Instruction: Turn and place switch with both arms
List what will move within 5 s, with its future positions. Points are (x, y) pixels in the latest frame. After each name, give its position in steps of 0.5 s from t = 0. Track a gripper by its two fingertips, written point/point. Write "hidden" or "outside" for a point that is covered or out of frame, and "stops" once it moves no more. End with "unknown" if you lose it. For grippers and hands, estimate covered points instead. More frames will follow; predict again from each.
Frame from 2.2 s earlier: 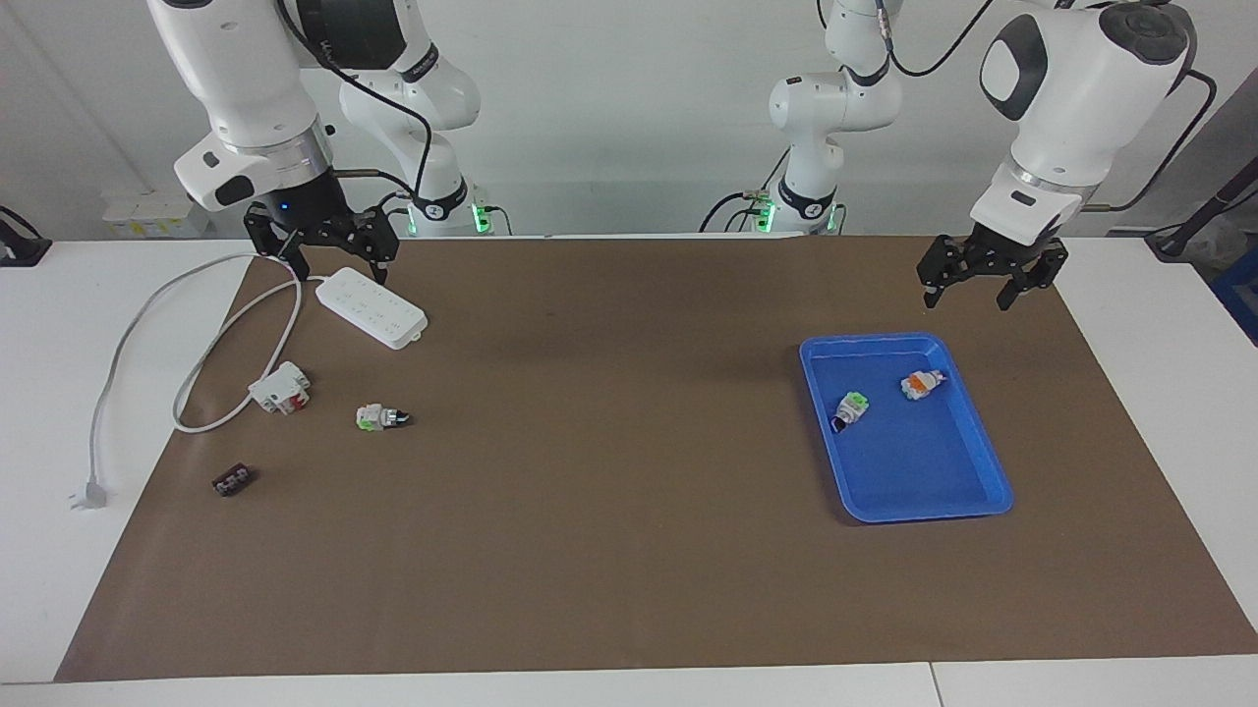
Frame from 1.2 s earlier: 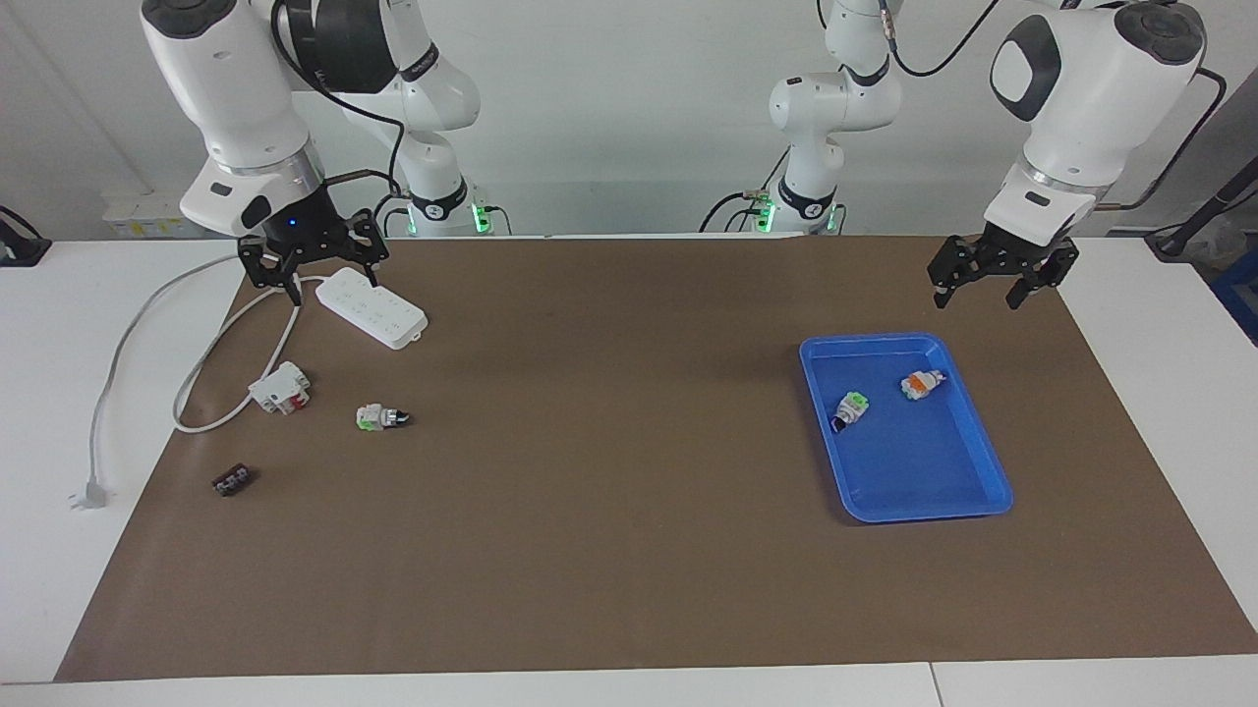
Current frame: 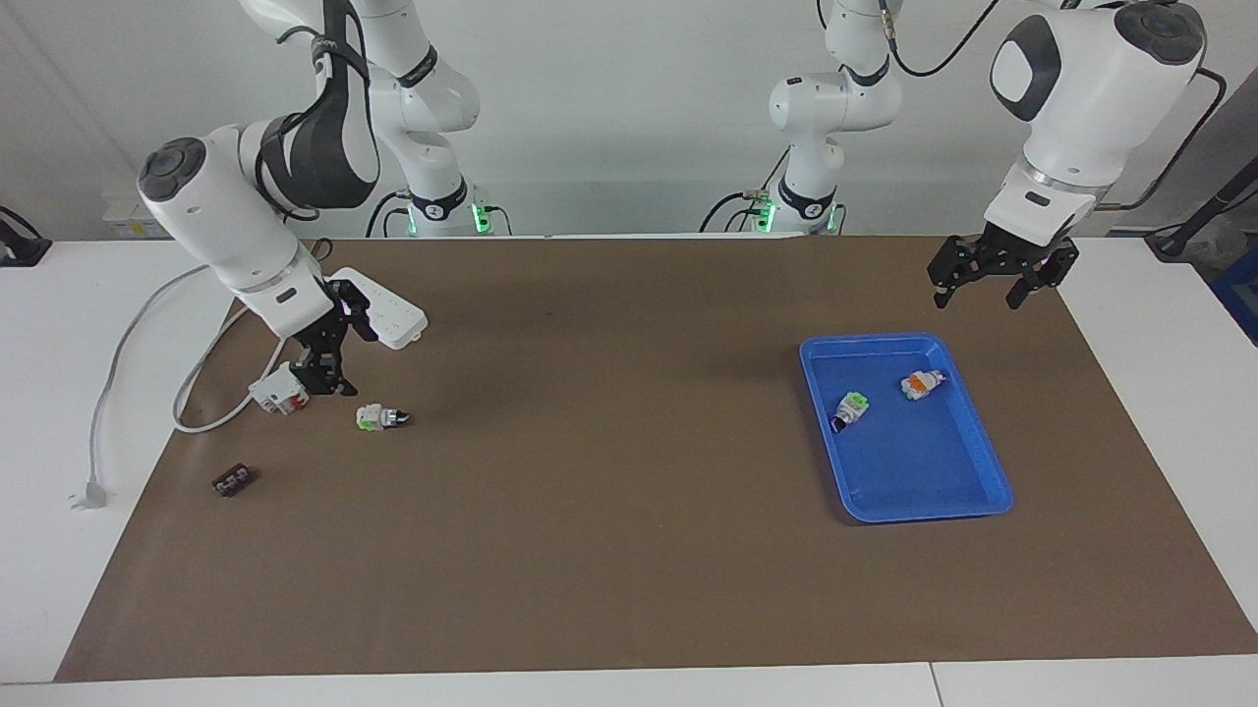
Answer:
white and green rotary switch: (381, 416) (381, 416) (381, 416) (381, 416) (385, 413) (409, 406) (466, 384) (505, 356) (548, 324) (597, 292) (605, 287)
robot's left gripper: (943, 302)/(1011, 302) (943, 302)/(1011, 302) (943, 302)/(1011, 302) (943, 302)/(1011, 302) (943, 302)/(1011, 302) (942, 302)/(1010, 302) (898, 298)/(962, 303) (792, 295)/(840, 310) (723, 282)/(757, 299) (659, 262)/(683, 281) (643, 266)/(661, 281)
robot's right gripper: (362, 410)/(376, 360) (375, 434)/(380, 386) (386, 433)/(384, 388) (376, 438)/(375, 397) (380, 429)/(380, 409) (400, 427)/(401, 411) (461, 403)/(461, 386) (510, 369)/(509, 353) (555, 325)/(554, 309) (598, 310)/(597, 294) (603, 305)/(602, 289)

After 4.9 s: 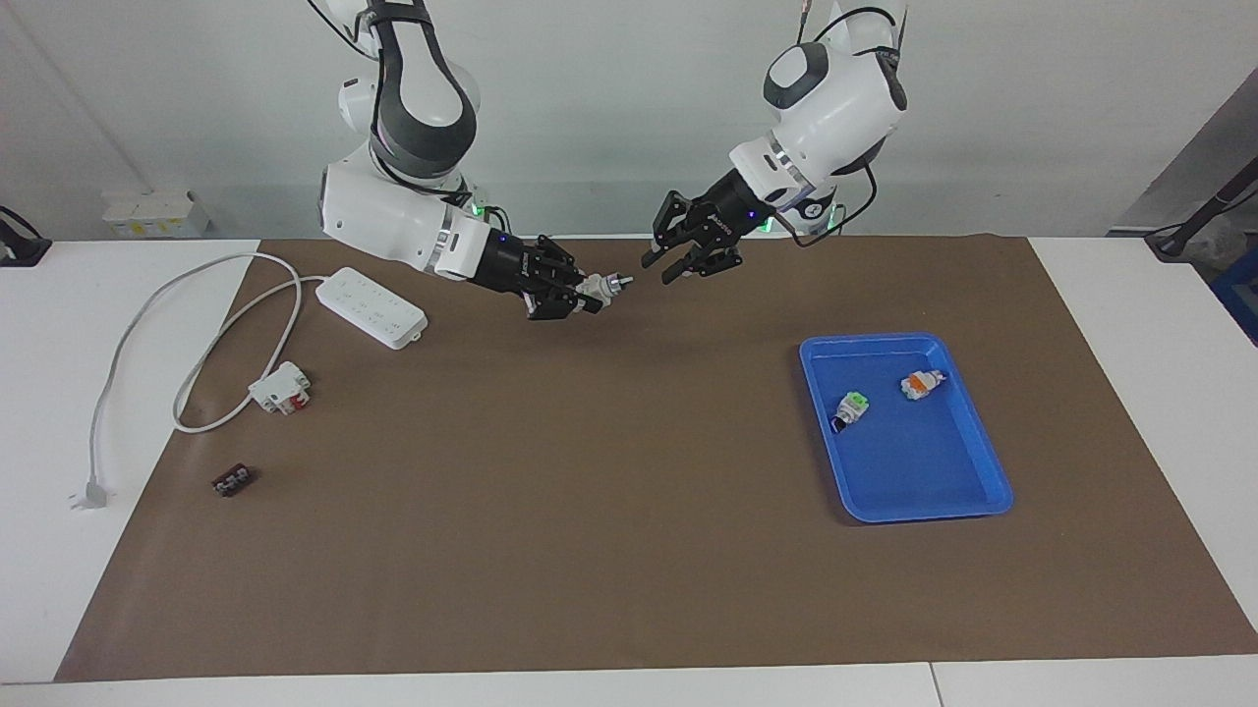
robot's left gripper: (645, 265)/(664, 281) (627, 262)/(646, 279) (628, 269)/(647, 286) (625, 268)/(643, 286) (623, 267)/(640, 286) (621, 275)/(637, 294) (621, 276)/(634, 291) stops

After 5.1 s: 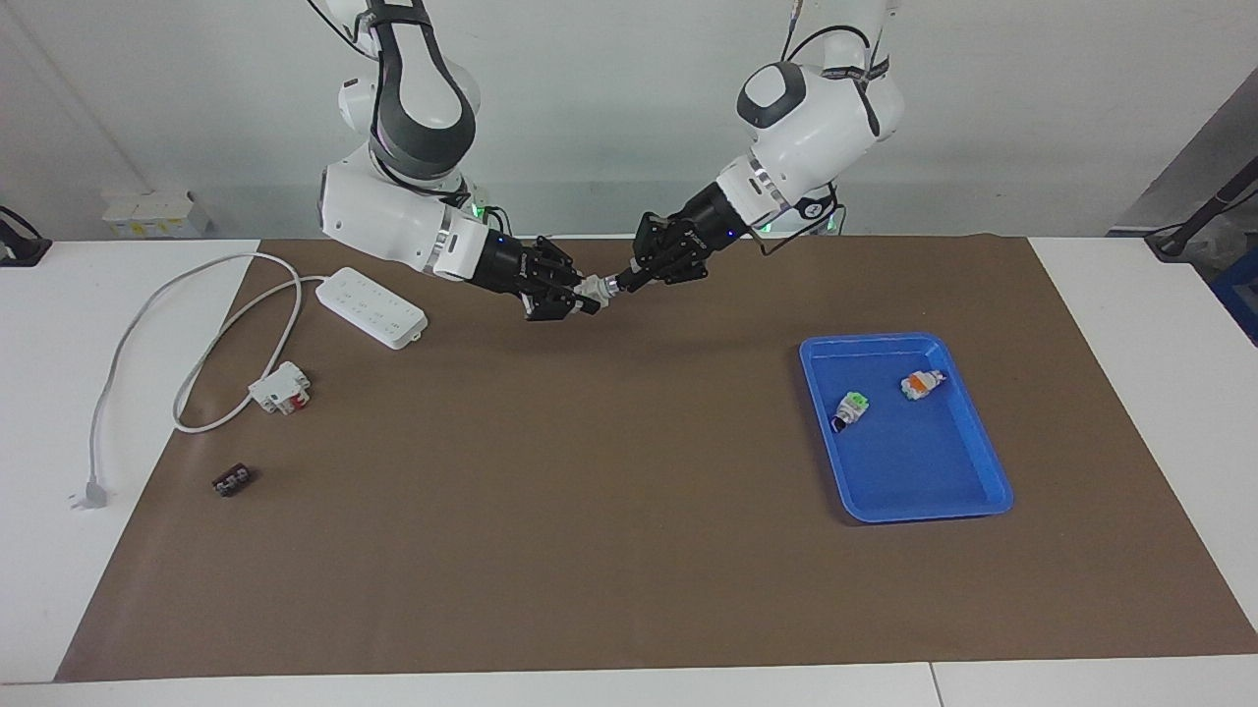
white and green rotary switch: (601, 289) (598, 289) (594, 289) (588, 291) (582, 289) (585, 290) (610, 306) (688, 325) (796, 341) (871, 360) (887, 363)
robot's left gripper: (623, 283)/(627, 287) (621, 285)/(625, 286) (621, 286)/(623, 285) (615, 288)/(615, 285) (612, 286)/(613, 283) (608, 283)/(609, 281) (631, 299)/(633, 296) (716, 320)/(721, 318) (840, 340)/(845, 338) (898, 345)/(906, 343) (913, 336)/(951, 328)
robot's right gripper: (600, 308)/(599, 291) (597, 308)/(597, 291) (595, 307)/(594, 291) (588, 309)/(589, 293) (590, 310)/(591, 290) (592, 316)/(591, 270) (580, 325)/(581, 279) (526, 340)/(527, 295) (442, 356)/(467, 308) (390, 353)/(443, 310) (359, 351)/(428, 317)

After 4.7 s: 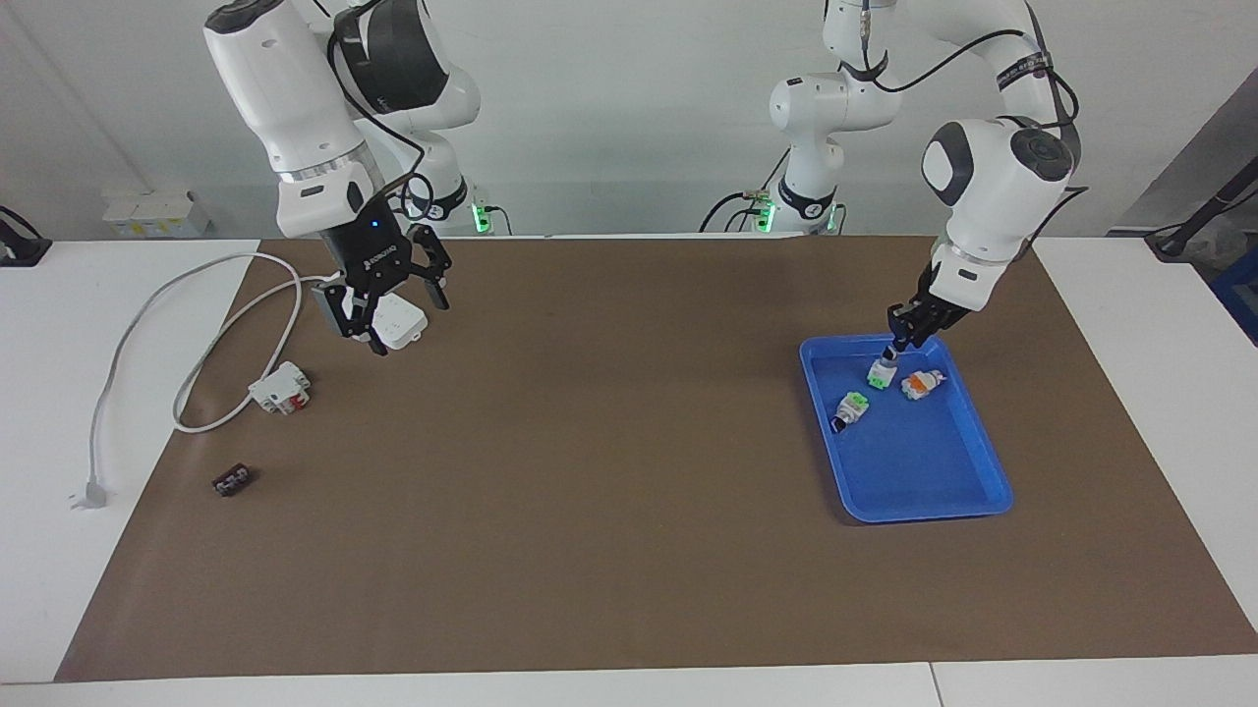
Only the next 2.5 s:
robot's left gripper: (903, 347)/(922, 342) (926, 315)/(967, 307) (933, 263)/(981, 261) (906, 278)/(971, 278) (894, 284)/(958, 287) (899, 285)/(963, 287)
robot's right gripper: (380, 352)/(441, 312) (335, 346)/(410, 321) (311, 306)/(386, 301) (287, 253)/(360, 257) (291, 263)/(363, 269) (288, 269)/(359, 276)

